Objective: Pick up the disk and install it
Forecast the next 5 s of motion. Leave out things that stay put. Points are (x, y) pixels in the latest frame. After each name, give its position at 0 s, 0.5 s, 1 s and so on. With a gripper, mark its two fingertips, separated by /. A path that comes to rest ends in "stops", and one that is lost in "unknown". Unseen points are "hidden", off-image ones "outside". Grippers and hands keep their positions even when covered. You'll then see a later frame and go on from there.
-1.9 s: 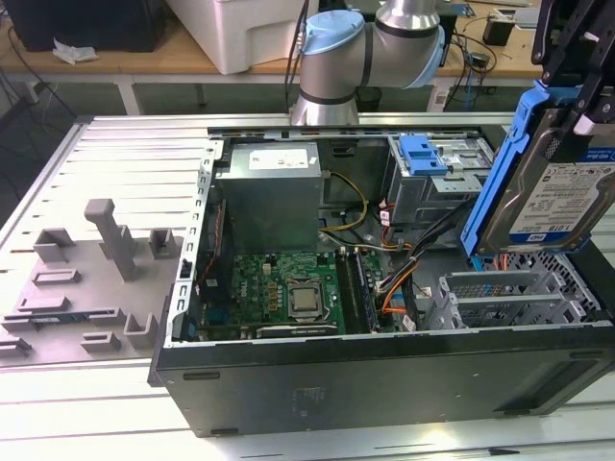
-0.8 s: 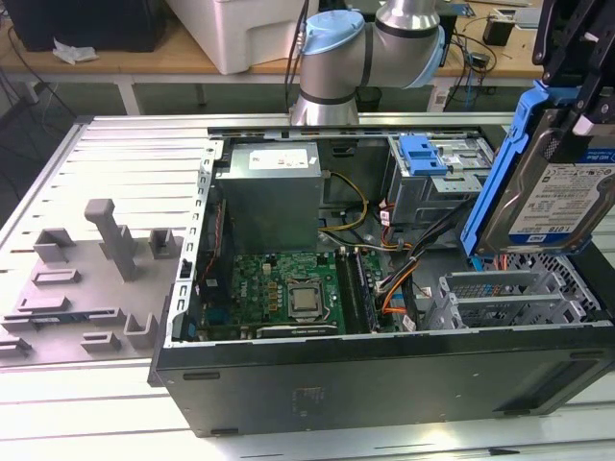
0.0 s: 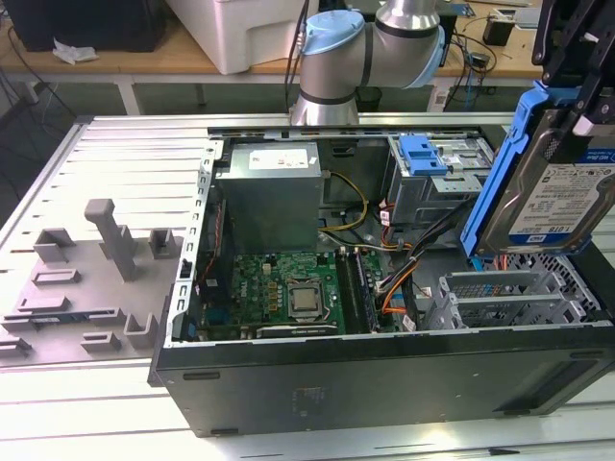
hard disk in blue caddy: (555, 175) (554, 175) (553, 176) (552, 176) (552, 177) (551, 178) (550, 180) (549, 183) (548, 186) (548, 189) (547, 192)
gripper: (538, 134)/(557, 155) (536, 135)/(555, 156) (535, 135)/(554, 156) (534, 135)/(553, 156) (534, 135)/(552, 156) (533, 138)/(551, 159) (532, 140)/(550, 161) (531, 143)/(548, 164) (530, 146)/(547, 167) (529, 150)/(546, 170) (528, 153)/(546, 174)

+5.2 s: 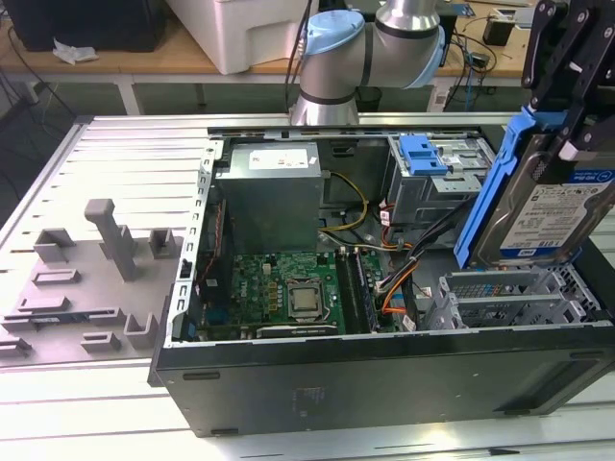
hard disk in blue caddy: (547, 193) (545, 196) (544, 200) (543, 203) (542, 206) (541, 208) (540, 209) stops
gripper: (528, 154)/(546, 175) (527, 158)/(545, 179) (526, 162)/(543, 184) (524, 165)/(541, 187) (523, 169)/(540, 190) (522, 171)/(538, 193) (521, 172)/(538, 194) (521, 173)/(537, 195) stops

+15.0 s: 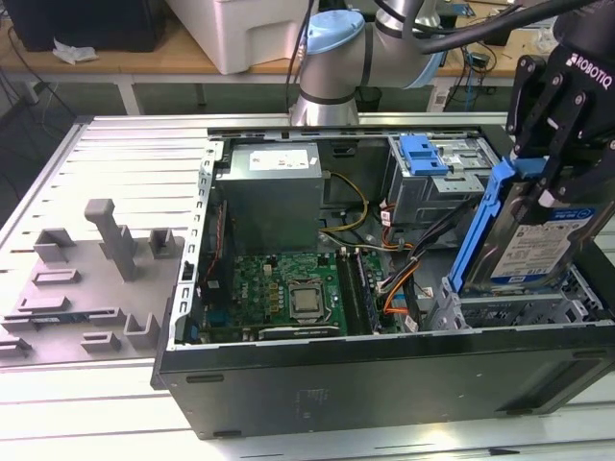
hard disk in blue caddy: (534, 227) (537, 222) (539, 219) stops
gripper: (514, 194)/(529, 216) (517, 186)/(533, 208) stops

